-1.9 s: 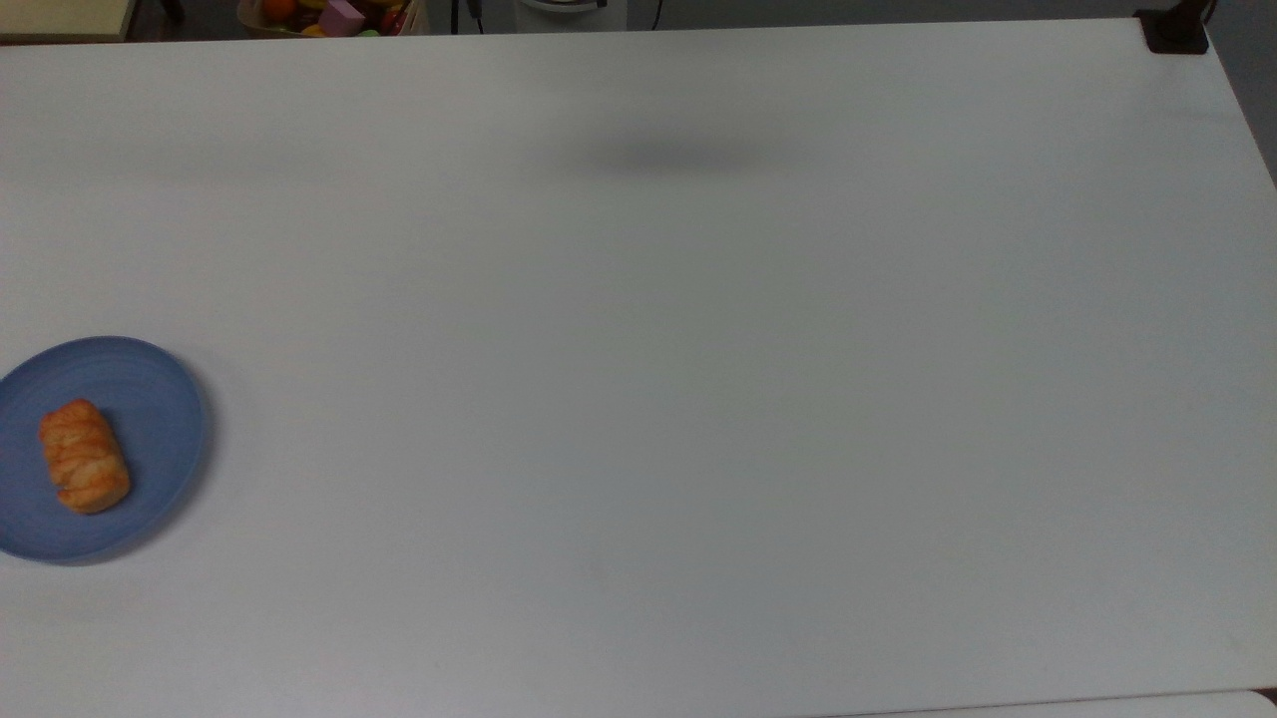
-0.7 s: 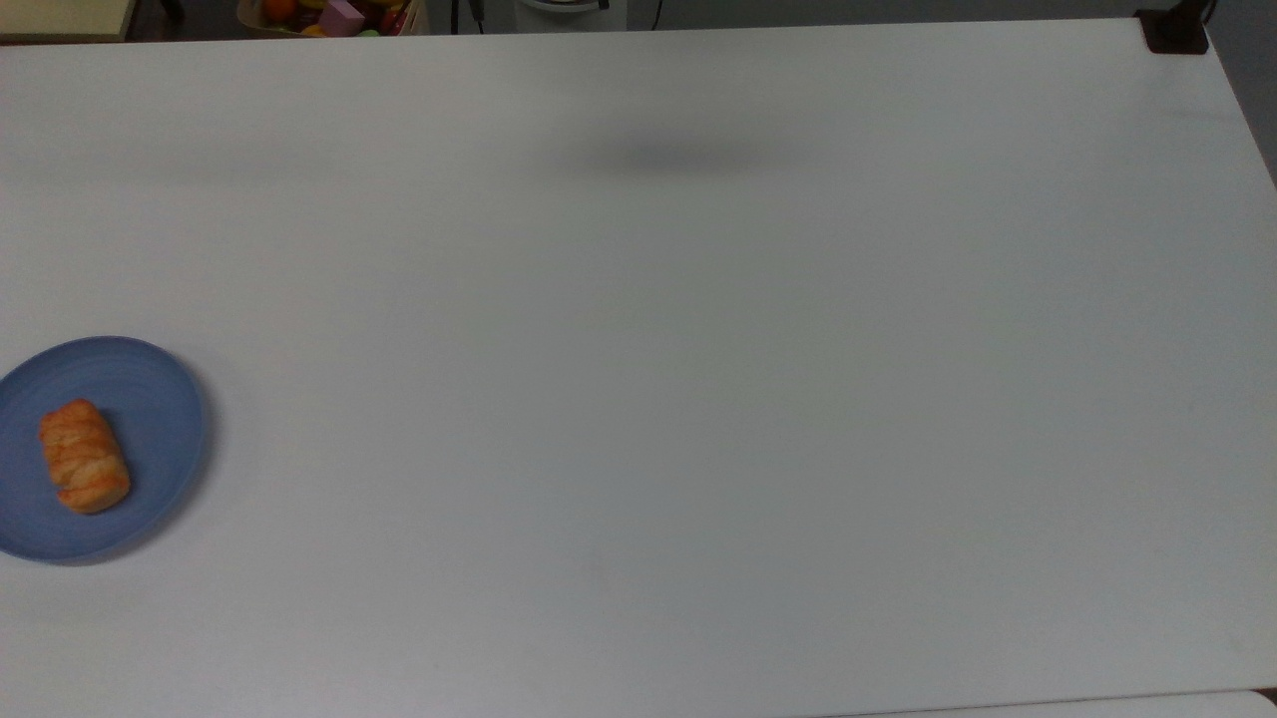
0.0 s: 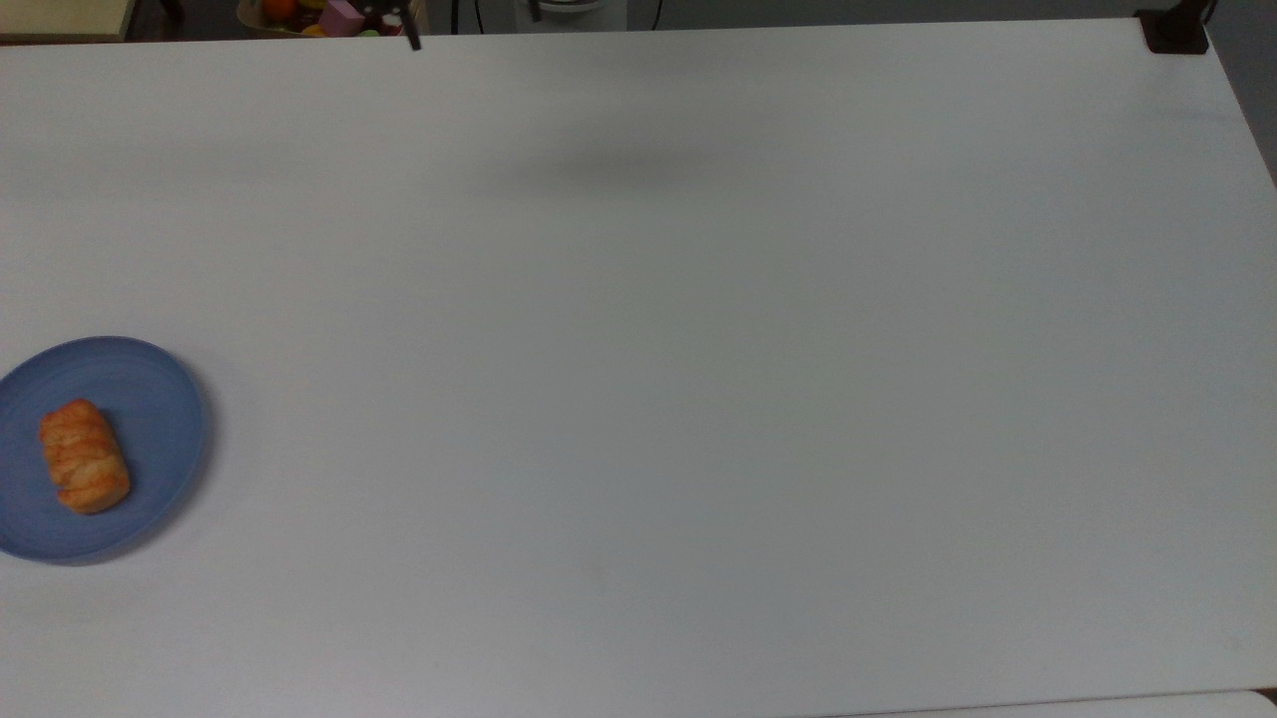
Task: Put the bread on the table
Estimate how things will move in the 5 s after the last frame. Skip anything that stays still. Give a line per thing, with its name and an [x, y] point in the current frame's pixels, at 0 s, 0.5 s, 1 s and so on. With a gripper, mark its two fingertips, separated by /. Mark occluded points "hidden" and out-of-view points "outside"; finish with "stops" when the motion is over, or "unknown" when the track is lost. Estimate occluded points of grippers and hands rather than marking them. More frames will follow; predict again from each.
golden bread roll: [84, 457] [84, 457] [84, 457] [84, 457] [84, 457] [84, 457] [84, 457] [85, 458] [84, 460] [72, 449] [58, 393]
gripper: [420, 44]/[528, 20] [270, 133]/[383, 105] [109, 237]/[230, 217] [19, 327]/[141, 319] outside/[114, 389] outside/[109, 429] [3, 428]/[110, 432] [31, 441]/[113, 442] [54, 448]/[99, 448] [49, 440]/[80, 440] [28, 386]/[63, 387]

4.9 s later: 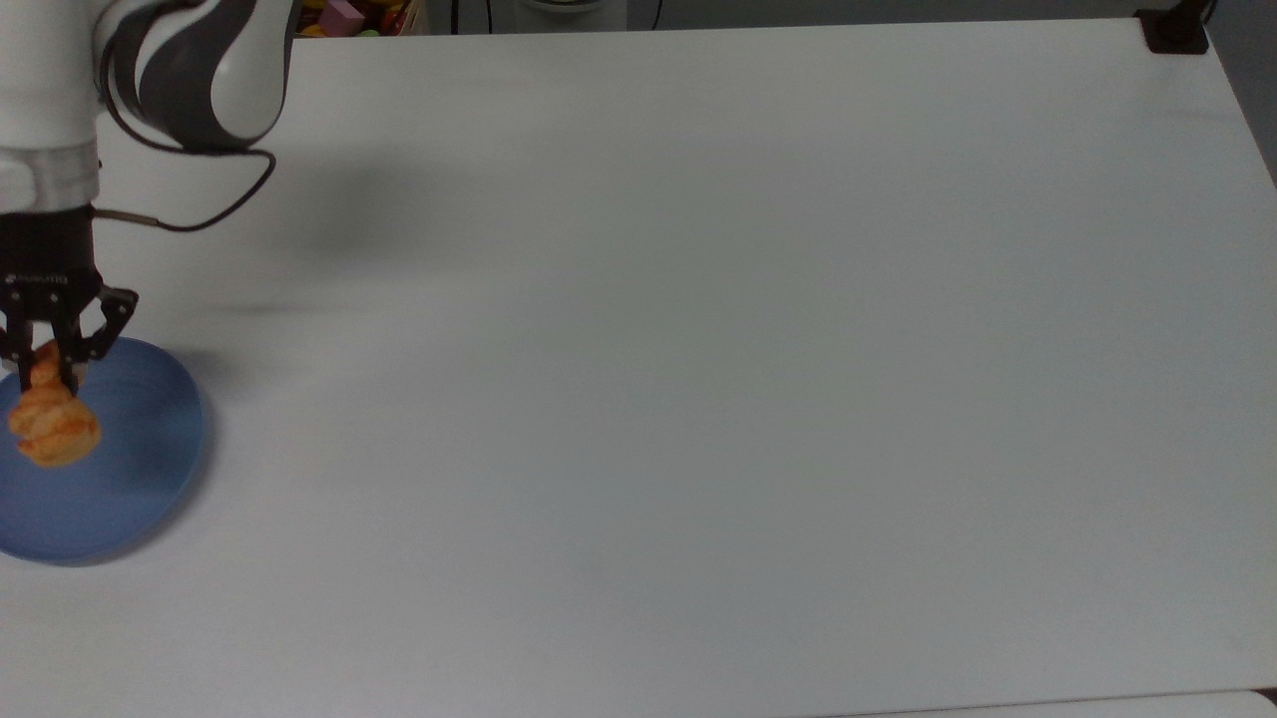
golden bread roll: [54, 407] [93, 283] [128, 166] [167, 108] [187, 98] [152, 139] [158, 189] stops
gripper: [31, 397]/[66, 398] [58, 281]/[93, 284] [116, 125]/[148, 129] [159, 75]/[188, 82] [171, 70]/[200, 75] [134, 118]/[161, 124] [140, 177]/[169, 183] [124, 159]/[207, 176] [109, 132]/[197, 150] [126, 70]/[219, 103] [260, 1]/[366, 24]

